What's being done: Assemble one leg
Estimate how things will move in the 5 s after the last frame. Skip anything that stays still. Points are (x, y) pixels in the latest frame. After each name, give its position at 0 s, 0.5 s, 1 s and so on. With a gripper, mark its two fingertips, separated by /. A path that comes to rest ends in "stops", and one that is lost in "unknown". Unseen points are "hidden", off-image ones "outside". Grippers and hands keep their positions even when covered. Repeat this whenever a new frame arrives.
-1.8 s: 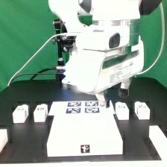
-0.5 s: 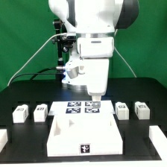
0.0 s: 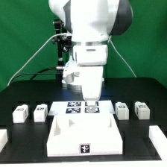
white square tabletop: (85, 133) (85, 133) (85, 133) (82, 133) (84, 133) (109, 140) (119, 143) (121, 144) stops
gripper: (91, 110)/(90, 101) (85, 124)/(85, 114) (85, 123)/(85, 117) (84, 120)/(85, 120) (84, 120)/(85, 120) (106, 126)/(105, 125) (118, 131)/(118, 130) (118, 132)/(117, 129) (119, 136)/(116, 126) (119, 137)/(115, 125) (122, 121)/(124, 111)

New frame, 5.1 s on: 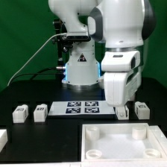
white table leg with tags: (142, 110) (142, 110) (142, 110) (142, 110) (142, 110) (142, 110) (142, 110) (143, 110) (143, 110) (143, 107) (142, 102)
gripper: (125, 117)/(131, 108) (139, 107)/(159, 101) (140, 107)/(163, 102) (139, 107)/(162, 104) (136, 103)/(159, 102) (136, 106)/(159, 106) (135, 109)/(157, 109) (137, 110)/(155, 109) (141, 109)/(151, 109) (141, 109)/(151, 109) (138, 92)/(149, 91)

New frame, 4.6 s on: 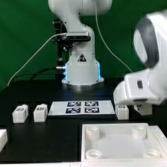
white table leg with tags: (143, 106) (142, 101) (141, 96) (142, 100) (143, 108) (145, 116) (150, 123) (154, 129) (154, 135) (154, 136) (154, 137)
gripper: (141, 107)/(150, 107) (135, 87)/(147, 86) (133, 83)/(146, 81) (145, 83)/(159, 81) (149, 85)/(163, 83) (134, 105)/(149, 103) (141, 114)/(155, 111) (143, 118)/(158, 115) (144, 124)/(158, 121) (144, 125)/(158, 123) (135, 127)/(166, 122)

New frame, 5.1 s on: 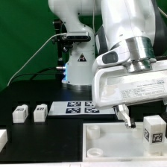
gripper: (135, 127)/(166, 122) (135, 128)/(166, 122) (138, 106)/outside (142, 121)/outside (143, 129)/outside (150, 128)/outside (148, 128)/(164, 126) (143, 127)/(158, 129) (148, 126)/(154, 130) (147, 124)/(160, 130) (142, 127)/outside

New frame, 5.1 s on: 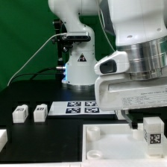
gripper: (140, 128)/outside (139, 131)/outside (145, 129)/(161, 129) (146, 127)/(153, 132) (146, 126)/(158, 133) (139, 128)/outside (141, 130)/outside (150, 129)/outside (151, 129)/(162, 134) (161, 129)/(164, 135) (145, 128)/outside

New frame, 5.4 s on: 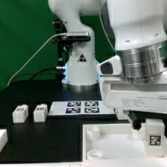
gripper: (140, 130)/outside (143, 132)/outside (149, 131)/(165, 133) (153, 130)/(159, 136) (150, 129)/(161, 139) (137, 132)/outside (137, 136)/outside (145, 135)/(161, 135) (145, 133)/(156, 137) (152, 131)/(153, 138) (152, 129)/(153, 140)

